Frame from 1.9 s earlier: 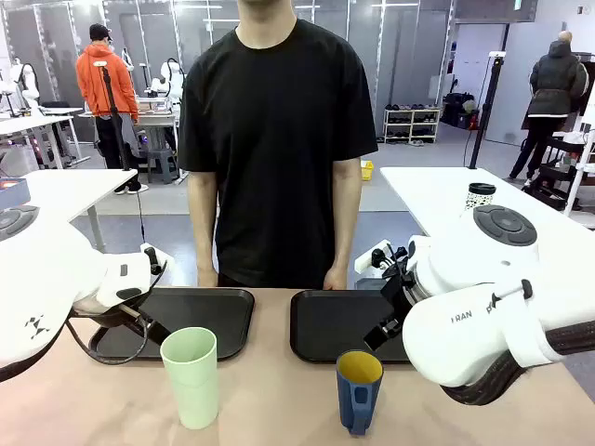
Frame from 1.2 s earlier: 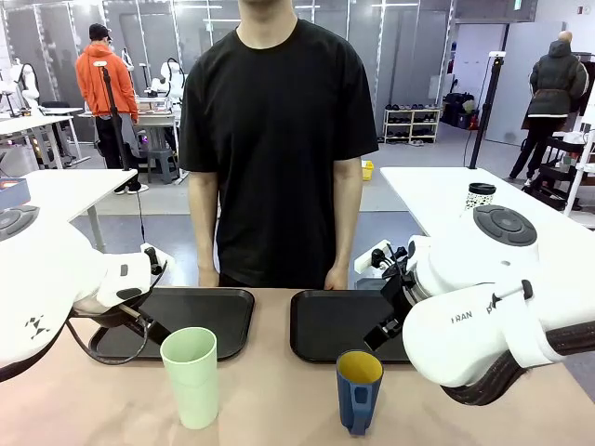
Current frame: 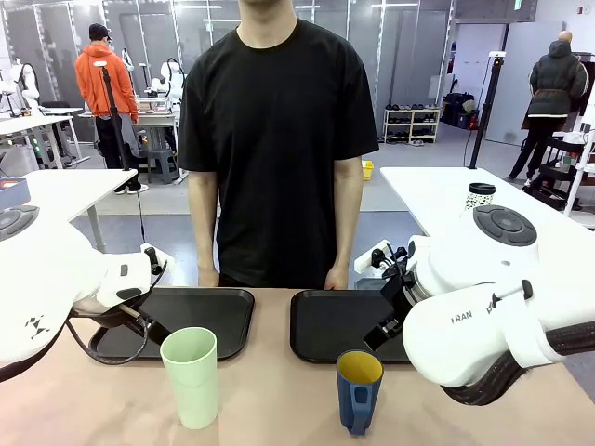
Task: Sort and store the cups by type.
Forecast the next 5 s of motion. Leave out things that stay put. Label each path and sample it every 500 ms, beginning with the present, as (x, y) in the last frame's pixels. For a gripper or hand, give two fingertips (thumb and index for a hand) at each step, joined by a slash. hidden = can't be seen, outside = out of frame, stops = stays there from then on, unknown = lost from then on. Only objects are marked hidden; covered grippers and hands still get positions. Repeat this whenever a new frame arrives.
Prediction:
hand on the left: (217, 294)/(210, 304) (217, 294)/(210, 304) (217, 294)/(210, 304) (217, 294)/(210, 304) (217, 294)/(210, 304) (216, 294)/(209, 304) (216, 294)/(208, 304) (196, 165)/(183, 161) (214, 190)/(190, 203) (232, 250)/(205, 281) (237, 256)/(209, 287)
hand on the right: (326, 292)/(334, 303) (326, 292)/(334, 303) (326, 292)/(334, 303) (326, 292)/(334, 303) (325, 292)/(333, 303) (324, 291)/(332, 302) (324, 291)/(332, 302) (324, 290)/(332, 301) (322, 288)/(330, 295) (323, 285)/(329, 290) (327, 287)/(333, 293)
robot's left gripper: (169, 344)/(140, 323) (168, 337)/(137, 318) (173, 279)/(139, 261) (193, 268)/(158, 246) (181, 268)/(147, 247) (122, 288)/(84, 278) (120, 302)/(83, 295) stops
robot's right gripper: (402, 321)/(371, 344) (408, 316)/(377, 340) (411, 242)/(374, 266) (415, 233)/(374, 260) (430, 244)/(389, 271) (474, 278)/(433, 294) (471, 297)/(431, 308) stops

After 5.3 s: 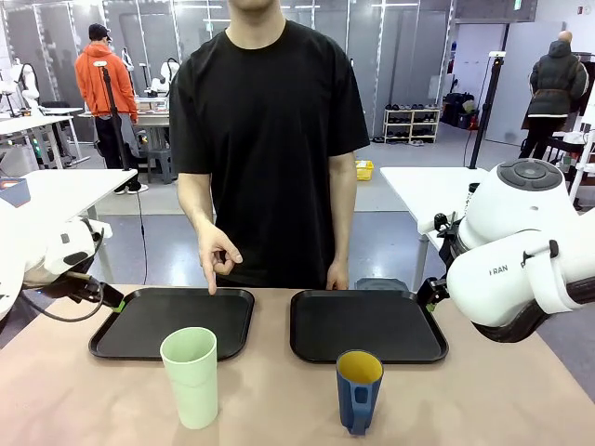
robot's left gripper: (119, 307)/(84, 297) (98, 329)/(82, 298) (72, 360)/(92, 320) (61, 368)/(90, 329) (60, 367)/(89, 328) (95, 374)/(122, 335) (121, 384)/(145, 340) (123, 384)/(145, 339) (118, 376)/(140, 332) (118, 379)/(141, 335) (127, 381)/(149, 342)

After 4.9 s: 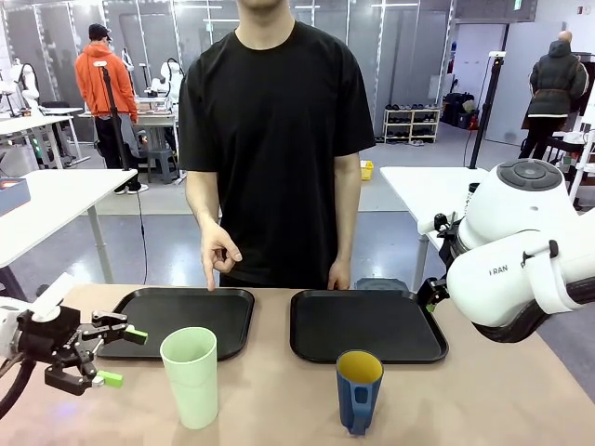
robot's left gripper: (124, 382)/(146, 341) (133, 382)/(155, 344) (145, 373)/(170, 337) (157, 382)/(182, 348) (157, 385)/(182, 351) (161, 388)/(188, 354) (162, 393)/(192, 358) (174, 389)/(205, 355) (178, 399)/(212, 365) (182, 413)/(219, 379) (185, 410)/(221, 378)

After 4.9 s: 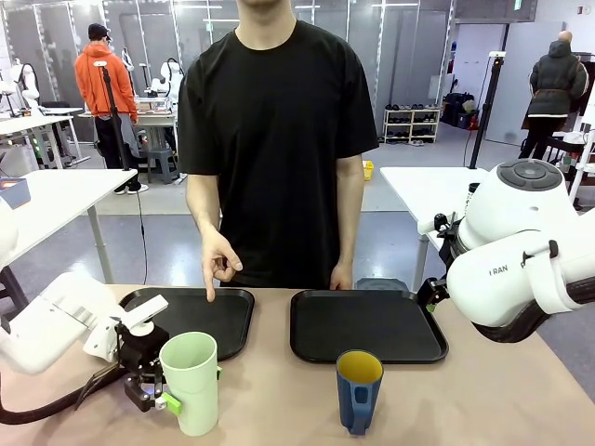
light green cup: (192, 382) (193, 385) (186, 373) (170, 336) (169, 337) (169, 337) (169, 337) (169, 337) (181, 329) (234, 297) (289, 275)
hand on the left: (241, 269)/(210, 301) (236, 256)/(227, 264) (216, 284)/(212, 291) (216, 294)/(211, 304) (216, 294)/(211, 304) (214, 292)/(209, 303) (209, 289)/(204, 300) (205, 285)/(199, 296) (206, 286)/(200, 297) (214, 289)/(208, 300) (221, 290)/(215, 301)
hand on the right: (332, 292)/(339, 301) (331, 292)/(338, 302) (329, 292)/(337, 303) (327, 292)/(335, 302) (326, 289)/(333, 298) (320, 279)/(329, 288) (311, 257)/(324, 277) (302, 236)/(320, 267) (304, 237)/(322, 269) (309, 243)/(325, 275) (313, 243)/(328, 277)
robot's left gripper: (183, 411)/(220, 377) (197, 409)/(220, 389) (185, 396)/(216, 367) (170, 359)/(196, 329) (170, 361)/(196, 330) (170, 360)/(196, 330) (170, 360)/(196, 330) (170, 360)/(196, 330) (176, 356)/(202, 327) (237, 314)/(254, 291) (300, 289)/(310, 270)

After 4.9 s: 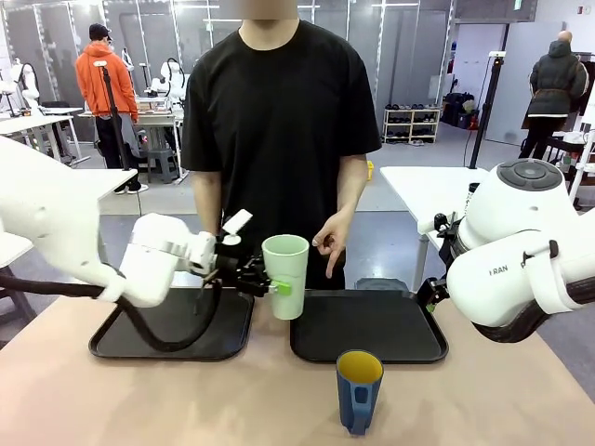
light green cup: (286, 275) (302, 275) (314, 274) (317, 282) (322, 291) (325, 299) (325, 300) stops
hand on the right: (313, 243)/(328, 277) (313, 242)/(328, 275) (313, 241)/(328, 274) (313, 241)/(328, 274) (313, 243)/(328, 276) (313, 245)/(328, 277) (316, 249)/(331, 276) (328, 265)/(339, 274) (341, 280)/(349, 287) (342, 285)/(351, 292) (342, 285)/(351, 293)
robot's left gripper: (290, 291)/(301, 272) (321, 286)/(328, 267) (322, 288)/(329, 269) (325, 296)/(332, 278) (331, 306)/(337, 287) (334, 314)/(339, 295) (333, 316)/(338, 294) (327, 317)/(333, 294) (313, 317)/(320, 295) (286, 317)/(292, 295) (274, 318)/(279, 295)

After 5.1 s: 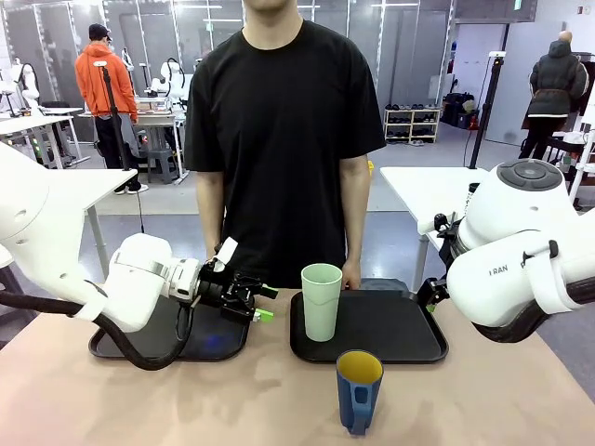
hand on the left: (223, 290)/(218, 301) (223, 290)/(218, 301) (223, 290)/(218, 301) (221, 290)/(216, 301) (221, 290)/(216, 301) (209, 283)/(204, 295) (205, 282)/(199, 294) (211, 285)/(206, 296) (215, 288)/(210, 299) stops
hand on the right: (342, 285)/(351, 293) (342, 285)/(351, 293) (341, 285)/(350, 293) (325, 261)/(337, 270) (351, 15)/(363, 2) (322, 243)/(346, 286) (315, 243)/(340, 287) (317, 251)/(342, 296) (318, 257)/(341, 302) stops
robot's left gripper: (273, 318)/(278, 295) (273, 318)/(278, 295) (268, 322)/(275, 297) (195, 328)/(204, 302) (104, 356)/(113, 328) (58, 368)/(71, 339) stops
robot's right gripper: (470, 295)/(430, 307) (470, 295)/(430, 307) (470, 295)/(430, 307) (470, 295)/(430, 307) (470, 295)/(430, 307) (470, 295)/(430, 307) (470, 295)/(430, 307) (469, 295)/(430, 307) (449, 298)/(428, 324) (470, 297)/(466, 328) (464, 308)/(473, 342)

